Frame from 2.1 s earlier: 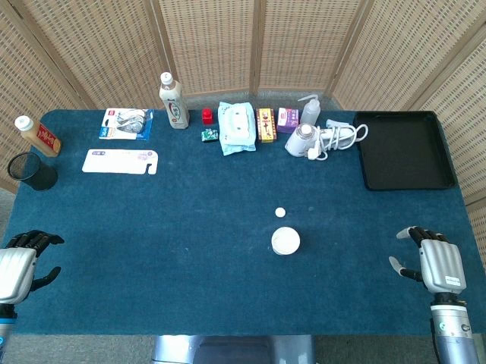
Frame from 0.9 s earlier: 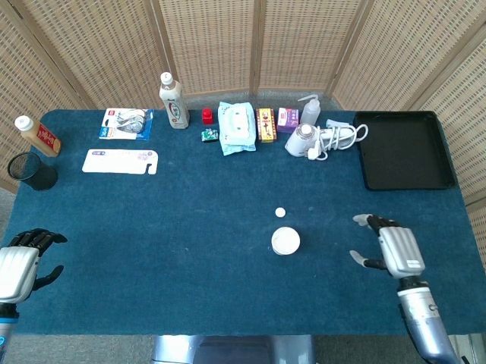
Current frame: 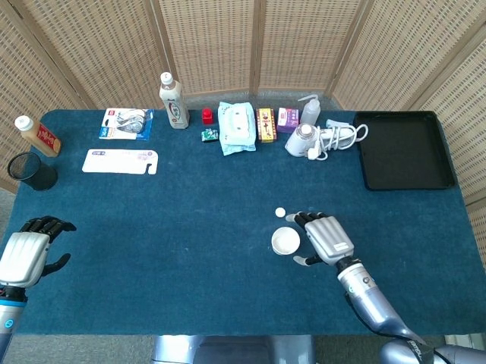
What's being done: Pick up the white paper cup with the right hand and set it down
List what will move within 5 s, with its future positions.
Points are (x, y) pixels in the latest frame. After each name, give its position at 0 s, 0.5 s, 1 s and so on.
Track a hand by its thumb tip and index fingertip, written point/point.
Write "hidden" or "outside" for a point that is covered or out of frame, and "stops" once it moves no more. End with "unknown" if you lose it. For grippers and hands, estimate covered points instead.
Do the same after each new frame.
white paper cup: (286, 241) (286, 241) (286, 241) (286, 241) (286, 242) (285, 242) (271, 239) (279, 236) (288, 235) stops
right robot hand: (294, 258)/(286, 218) (286, 256)/(278, 219) (283, 256)/(274, 220) (277, 260)/(269, 223) (278, 256)/(276, 231) (276, 253)/(276, 231) (269, 248)/(267, 226) (276, 243)/(275, 218) (286, 245)/(280, 216) (285, 249)/(278, 221) (282, 249)/(274, 225)

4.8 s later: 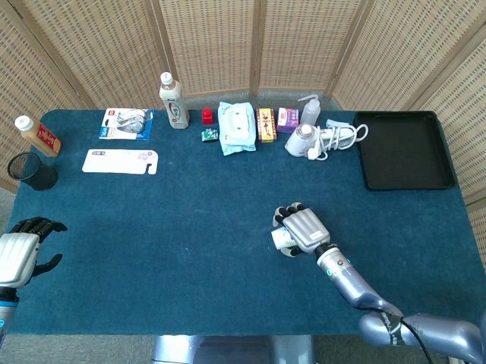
white paper cup: (289, 236) (289, 236) (289, 237) (280, 231) (270, 217) (267, 205) (269, 201) (273, 204) (281, 209) (288, 212) (287, 211)
left robot hand: (61, 255)/(67, 229) (60, 256)/(66, 230) (58, 256)/(65, 231) (58, 256)/(65, 230) (56, 255)/(61, 230) (51, 255)/(56, 229) (49, 256)/(54, 230) (49, 256)/(54, 230) (53, 255)/(58, 229) stops
right robot hand: (282, 249)/(274, 224) (282, 249)/(274, 226) (278, 249)/(272, 228) (271, 239)/(269, 217) (266, 222)/(262, 199) (263, 209)/(260, 188) (265, 205)/(263, 184) (268, 206)/(268, 185) (278, 206)/(281, 175) (286, 207)/(291, 169) (298, 202)/(302, 170)

